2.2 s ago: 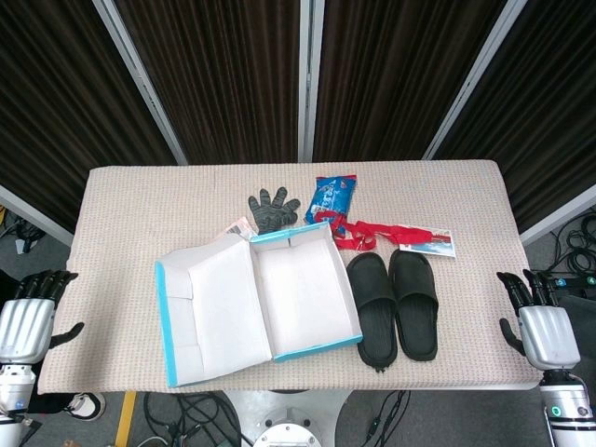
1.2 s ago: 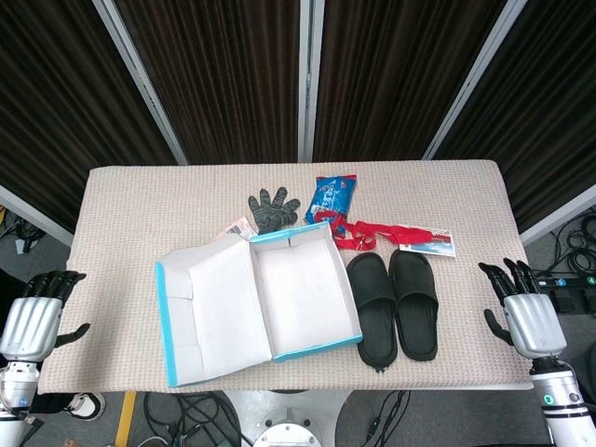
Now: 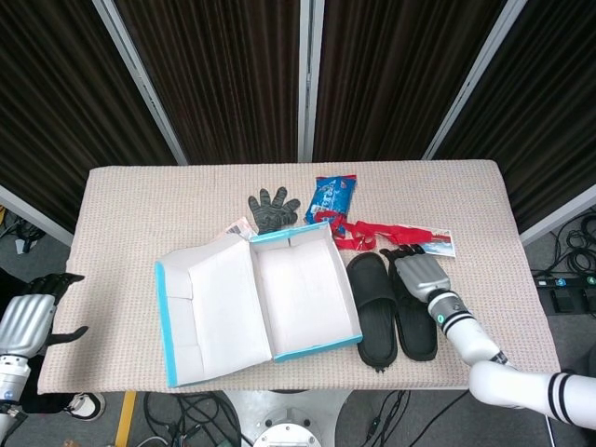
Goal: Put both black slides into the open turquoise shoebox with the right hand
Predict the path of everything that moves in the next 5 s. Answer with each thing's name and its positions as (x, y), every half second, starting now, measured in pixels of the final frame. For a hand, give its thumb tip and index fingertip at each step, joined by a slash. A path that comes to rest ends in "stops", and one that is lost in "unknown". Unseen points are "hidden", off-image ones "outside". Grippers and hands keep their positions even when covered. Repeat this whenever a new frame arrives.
black slide sandal: (373, 310) (373, 310) (373, 310) (373, 310) (374, 307) (381, 293) (386, 271) (335, 268) (295, 274) (279, 284) (273, 292)
left robot hand: (87, 328)/(84, 277) (83, 329)/(79, 277) (79, 326)/(74, 275) (78, 326)/(72, 275) (78, 329)/(73, 278) (80, 331)/(76, 281) (85, 331)/(82, 281) (83, 329)/(80, 278) (81, 327)/(76, 276) stops
right robot hand: (398, 291)/(380, 250) (383, 296)/(360, 256) (378, 296)/(358, 255) (376, 297)/(357, 257) (377, 294)/(360, 253) (386, 282)/(370, 237) (399, 265)/(384, 215) (358, 264)/(337, 213) (320, 270)/(298, 221) (303, 275)/(281, 231) (296, 280)/(273, 240)

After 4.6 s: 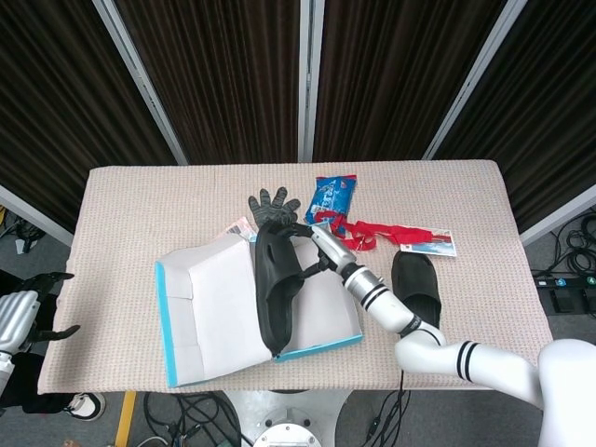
left robot hand: (79, 327)/(74, 276) (79, 327)/(74, 276) (79, 327)/(74, 277) (78, 327)/(74, 276) (78, 326)/(74, 275) (78, 325)/(74, 275) (78, 326)/(74, 275) (79, 326)/(75, 275) (81, 326)/(77, 276) (84, 326)/(81, 276) (88, 327)/(86, 277)
right robot hand: (301, 277)/(278, 234) (295, 281)/(271, 241) (292, 280)/(269, 243) (292, 278)/(269, 243) (294, 279)/(270, 244) (295, 279)/(272, 245) (297, 280)/(270, 245) (300, 283)/(271, 237) (302, 286)/(273, 230) (312, 280)/(286, 220) (369, 276)/(345, 217)

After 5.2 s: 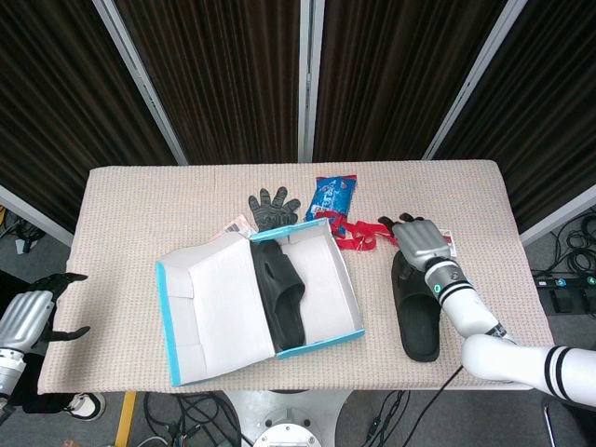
black slide sandal: (416, 305) (416, 305) (416, 305) (416, 305) (416, 305) (416, 305) (417, 304) (416, 298) (407, 284) (374, 270) (333, 270)
left robot hand: (89, 328)/(88, 277) (94, 332)/(93, 280) (95, 334)/(95, 283) (93, 334)/(93, 283) (93, 335)/(93, 284) (94, 335)/(95, 284) (94, 336)/(95, 285) (96, 337)/(96, 287) (99, 338)/(101, 288) stops
right robot hand: (401, 277)/(379, 220) (427, 282)/(410, 229) (422, 291)/(406, 239) (418, 295)/(400, 245) (416, 296)/(396, 249) (415, 295)/(398, 250) (416, 294)/(401, 251) (416, 289)/(403, 246) (414, 280)/(403, 234) (389, 268)/(376, 219) (353, 264)/(332, 216)

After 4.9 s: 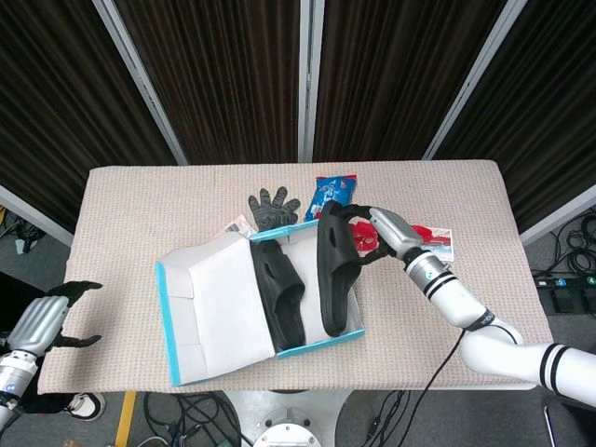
black slide sandal: (337, 267) (318, 281) (316, 275) (319, 275) (319, 281) stops
right robot hand: (357, 263)/(337, 213) (336, 270)/(310, 227) (333, 263)/(306, 223) (333, 262)/(307, 226) (332, 267)/(310, 233) (332, 270)/(310, 228) (333, 270)/(298, 223) (325, 281)/(282, 225) (324, 292)/(304, 248) (324, 292)/(304, 248) (330, 289)/(304, 229)

